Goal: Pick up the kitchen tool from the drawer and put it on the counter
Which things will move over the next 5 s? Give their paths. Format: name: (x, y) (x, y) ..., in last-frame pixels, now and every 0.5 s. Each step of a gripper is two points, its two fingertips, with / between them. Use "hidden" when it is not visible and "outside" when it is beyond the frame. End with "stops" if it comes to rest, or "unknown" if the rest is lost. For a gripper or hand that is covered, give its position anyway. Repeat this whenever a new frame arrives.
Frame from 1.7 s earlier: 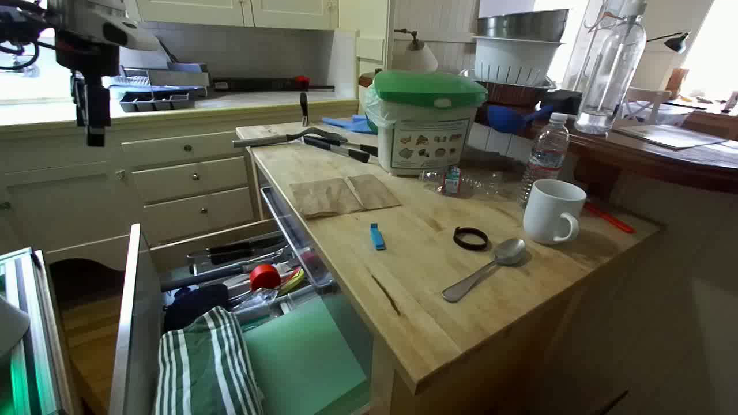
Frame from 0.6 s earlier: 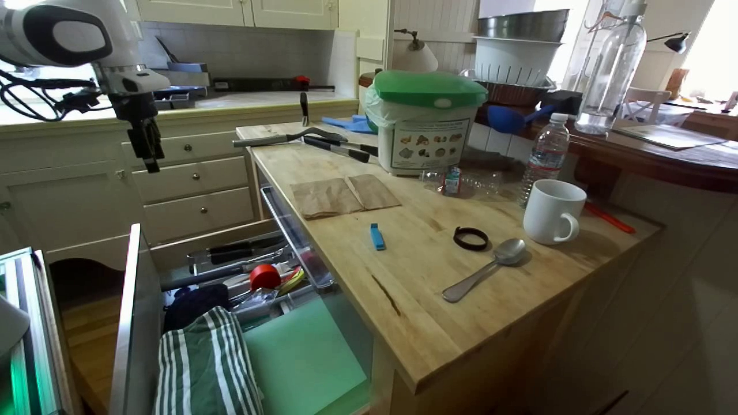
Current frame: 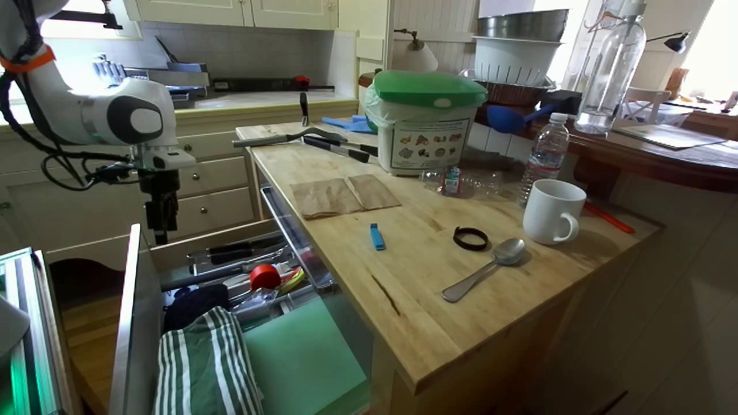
gripper: (164, 243)/(173, 231) (167, 247)/(175, 234) (187, 255)/(193, 240) (196, 267)/(197, 254) (203, 269)/(203, 256) (206, 268)/(206, 256) (207, 263)/(207, 249) (209, 263)/(208, 247) (211, 258)/(209, 241) (213, 265)/(210, 247) (218, 260)/(217, 248)

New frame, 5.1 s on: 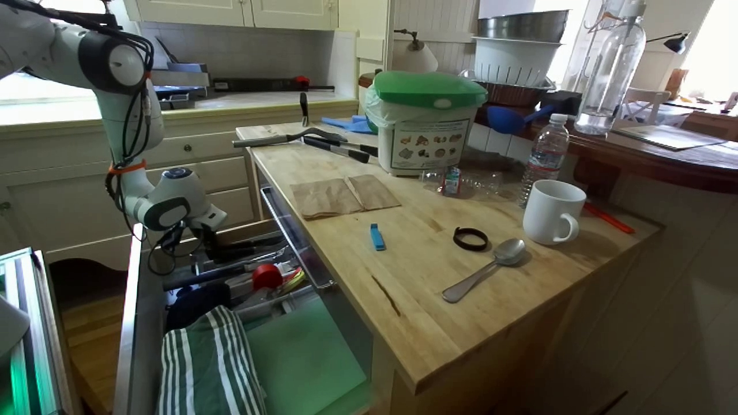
metal tongs with black grips: (240, 249) (239, 248) (233, 230) (227, 211) (220, 191) (207, 183) (194, 174) (125, 194) (133, 199) (162, 179) (179, 151)
gripper: (219, 260)/(217, 249) (217, 258)/(216, 246) (203, 243)/(201, 231) (194, 215)/(191, 202) (188, 188)/(184, 175) (166, 175)/(160, 161) (148, 176)/(141, 161) (119, 178)/(107, 165) (133, 179)/(116, 169) (159, 169)/(140, 161) (169, 149)/(150, 143)

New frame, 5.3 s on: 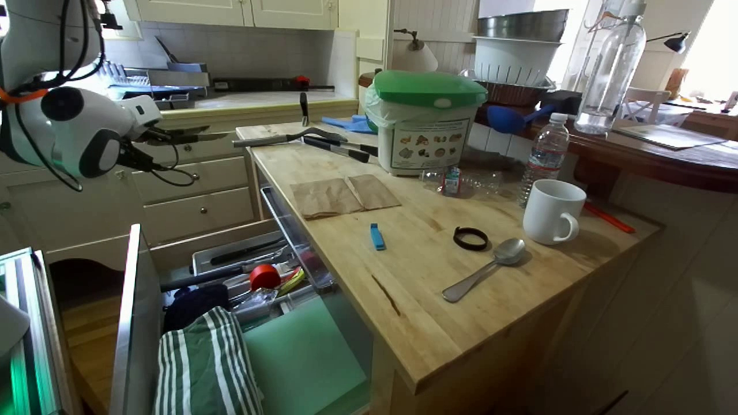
metal tongs with black grips: (188, 136) (200, 110) (231, 84) (253, 82) (272, 108) (279, 125) (292, 119) (294, 121) (314, 120) (327, 138) (327, 138)
gripper: (174, 140)/(154, 134) (186, 112)/(166, 106) (212, 89)/(196, 81) (229, 78)/(218, 69) (242, 113)/(235, 103) (249, 128)/(243, 120) (260, 120)/(255, 113) (260, 121)/(255, 114) (286, 119)/(281, 112) (298, 132)/(292, 120) (273, 93)/(274, 75)

